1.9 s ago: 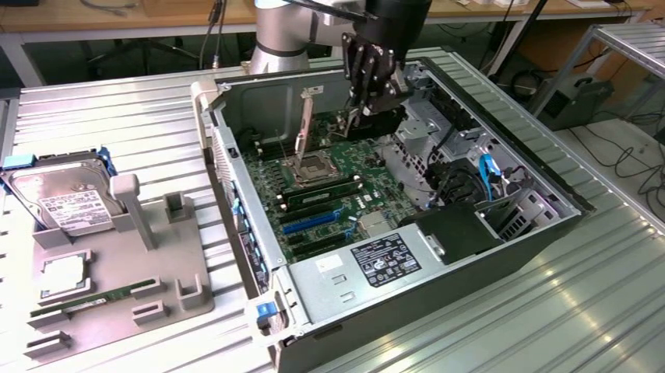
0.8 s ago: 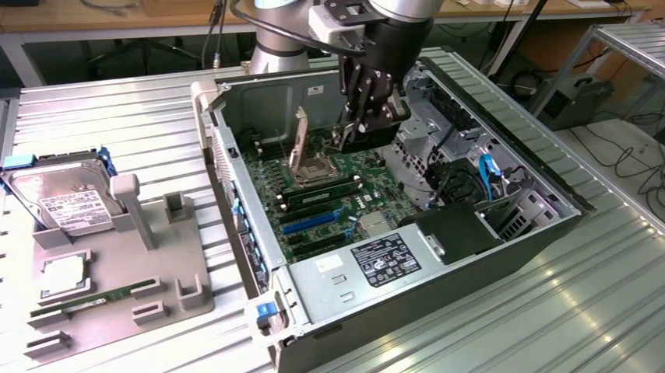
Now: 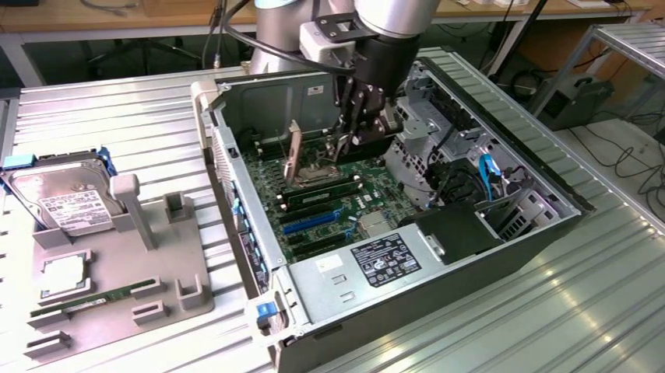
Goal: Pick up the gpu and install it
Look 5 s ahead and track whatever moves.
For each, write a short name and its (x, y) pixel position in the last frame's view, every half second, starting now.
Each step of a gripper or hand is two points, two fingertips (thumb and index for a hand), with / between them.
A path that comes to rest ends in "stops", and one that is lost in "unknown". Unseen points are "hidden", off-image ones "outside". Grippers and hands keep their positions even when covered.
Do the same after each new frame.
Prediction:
black graphics card with metal bracket: (341, 151) (340, 154) (337, 158) (334, 162) (332, 166) (331, 170) (329, 174) (327, 177) (325, 180) (323, 184) (322, 187)
gripper: (345, 140)/(350, 149) (343, 144)/(348, 152) (340, 148)/(345, 156) (339, 151)/(344, 160) (336, 155)/(341, 163) (333, 159)/(338, 168) (332, 163)/(337, 172) (329, 166)/(334, 175) (327, 170)/(332, 179) (326, 173)/(331, 182) (324, 176)/(329, 185)

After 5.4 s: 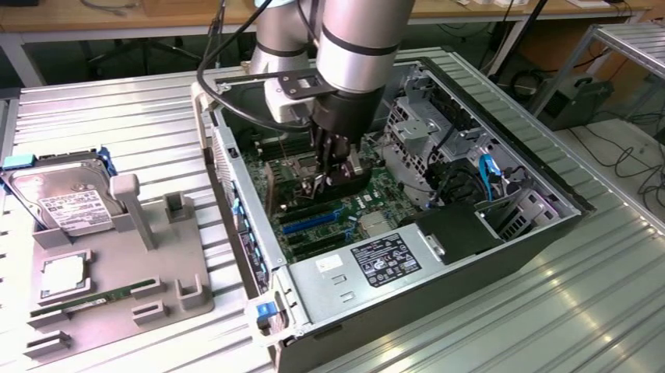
black graphics card with metal bracket: (320, 190) (318, 193) (316, 196) (315, 199) (313, 202) (312, 203) (312, 204) stops
human hand: outside outside outside outside outside outside (661, 279)/(663, 272) (659, 273)/(663, 263) (656, 268)/(663, 255) (653, 262)/(663, 246) (652, 259)/(662, 242)
gripper: (322, 179)/(327, 188) (320, 183)/(325, 192) (318, 188)/(323, 197) (316, 191)/(321, 200) (315, 193)/(319, 202) (313, 194)/(318, 203) (312, 196)/(317, 205) (312, 197)/(316, 206) stops

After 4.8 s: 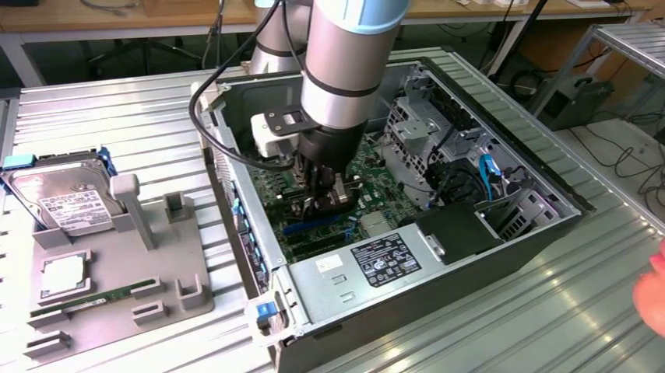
gripper: (311, 201)/(316, 210) (311, 202)/(315, 211) (311, 204)/(315, 213) (311, 205)/(315, 214) (311, 206)/(315, 214) (310, 204)/(316, 216) (309, 202)/(317, 218) (310, 195)/(318, 211) (311, 189)/(318, 203) (322, 191)/(325, 196) (328, 192)/(328, 192)

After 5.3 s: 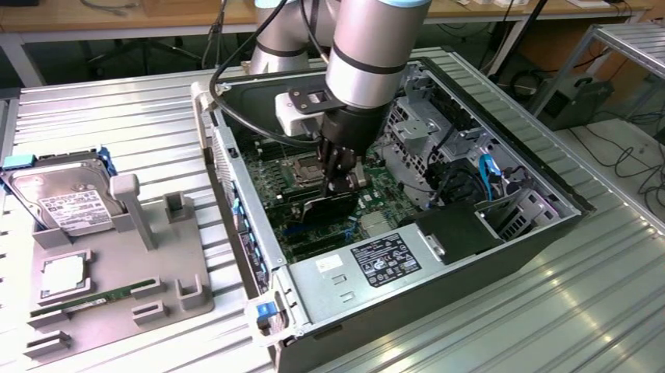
gripper: (328, 192)/(328, 192) (328, 192)/(328, 193) (317, 195)/(317, 196) (308, 197)/(308, 197) (301, 199)/(302, 199) (299, 201)/(299, 201) stops

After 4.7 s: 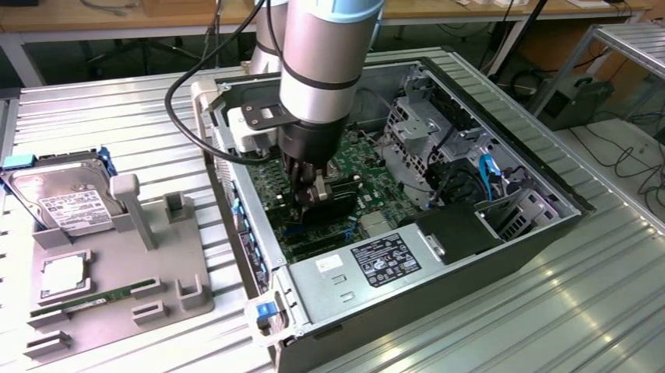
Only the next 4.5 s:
gripper: (296, 204)/(296, 205) (296, 205)/(296, 206) (296, 206)/(296, 207) (296, 207)/(297, 207) (298, 203)/(298, 203) (300, 198)/(301, 199) (308, 195)/(308, 195) (315, 192)/(315, 192) (320, 190)/(321, 190) (328, 187)/(328, 187)

